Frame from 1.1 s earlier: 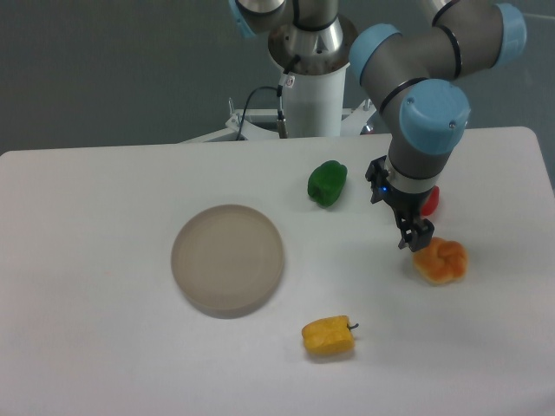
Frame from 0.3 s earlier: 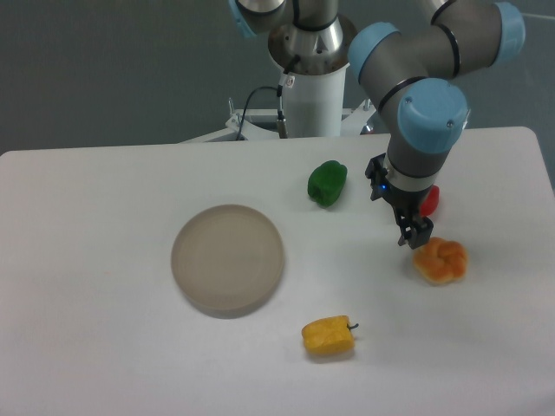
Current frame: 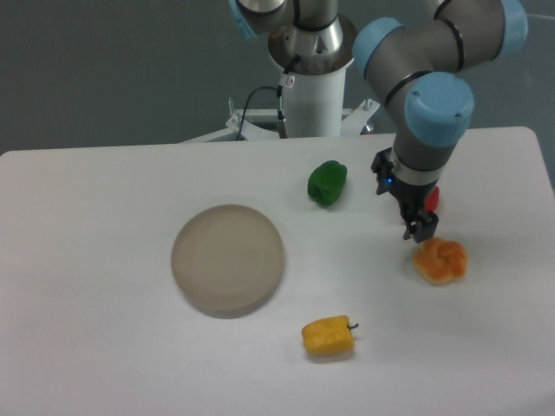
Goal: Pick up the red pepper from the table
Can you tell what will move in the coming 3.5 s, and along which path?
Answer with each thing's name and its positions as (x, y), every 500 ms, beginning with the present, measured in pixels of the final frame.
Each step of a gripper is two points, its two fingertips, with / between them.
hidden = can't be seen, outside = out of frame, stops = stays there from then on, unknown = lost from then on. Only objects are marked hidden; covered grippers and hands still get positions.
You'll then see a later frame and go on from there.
red pepper: (421, 201) (421, 201) (421, 201) (421, 201) (421, 201) (419, 209) (413, 228) (408, 223)
gripper: (408, 234)/(382, 193) (444, 222)/(421, 181) (437, 217)/(414, 181) (435, 214)/(410, 181) (428, 213)/(410, 188) (438, 210)/(428, 198) (427, 232)/(416, 217) (413, 231)/(402, 216)

